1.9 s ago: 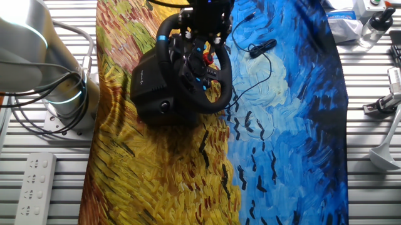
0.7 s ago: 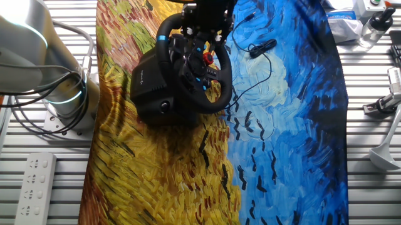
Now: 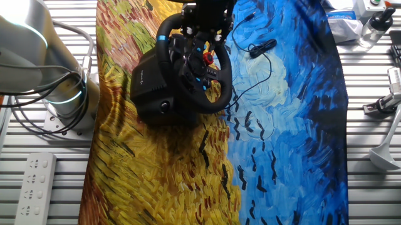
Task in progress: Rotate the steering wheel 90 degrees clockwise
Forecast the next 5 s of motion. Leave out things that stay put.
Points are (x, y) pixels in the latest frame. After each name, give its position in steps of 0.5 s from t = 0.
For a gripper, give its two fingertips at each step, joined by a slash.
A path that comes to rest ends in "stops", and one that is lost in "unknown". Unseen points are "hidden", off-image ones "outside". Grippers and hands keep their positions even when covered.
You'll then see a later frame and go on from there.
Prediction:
black two-finger gripper: (190, 46)/(212, 51) (190, 46)/(211, 51) (189, 46)/(210, 51) (188, 46)/(210, 51) (206, 50)/(228, 55) (221, 58)/(242, 62) (222, 69)/(244, 73) (224, 80)/(245, 83) (223, 84)/(244, 88) (221, 86)/(243, 89) (219, 88)/(241, 91)

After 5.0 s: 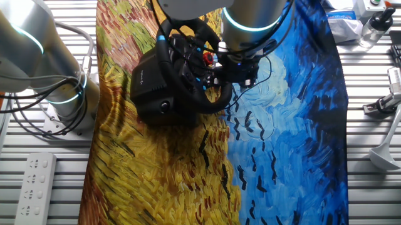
black two-finger gripper: (219, 88)/(241, 91) (218, 89)/(240, 92) (217, 89)/(239, 94) (216, 91)/(237, 97) (215, 92)/(235, 99) (216, 92)/(234, 99) (219, 92)/(232, 98) stops

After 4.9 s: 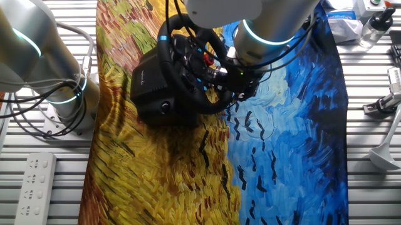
black two-finger gripper: (222, 92)/(230, 96) (222, 93)/(230, 97) (221, 93)/(229, 97) (221, 93)/(229, 98) (221, 94)/(229, 98) (221, 94)/(229, 99) (220, 95)/(228, 100) (220, 96)/(227, 101) (219, 97)/(227, 102) stops

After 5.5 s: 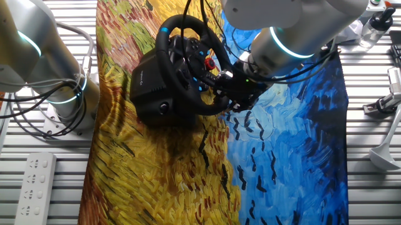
black two-finger gripper: (218, 99)/(226, 104) (218, 99)/(225, 104) (217, 100)/(225, 105) (217, 100)/(224, 106) (217, 101)/(223, 106) (216, 101)/(223, 107) (215, 102)/(222, 108) (214, 103)/(221, 109) stops

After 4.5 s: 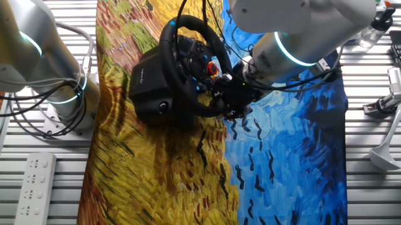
black two-finger gripper: (212, 104)/(219, 110) (212, 104)/(219, 111) (211, 105)/(218, 111) (211, 105)/(217, 112) (210, 105)/(216, 112) (209, 106)/(215, 113) (208, 107)/(214, 114) (207, 107)/(213, 115) stops

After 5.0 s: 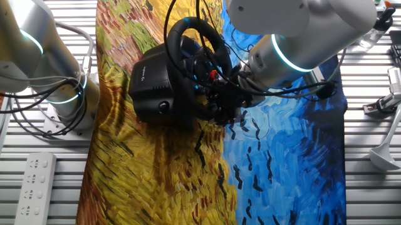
black two-finger gripper: (205, 108)/(210, 116) (205, 108)/(209, 116) (204, 108)/(209, 116) (203, 108)/(207, 116) (202, 108)/(207, 116) (201, 109)/(206, 117) (201, 109)/(205, 117) (200, 109)/(204, 117) stops

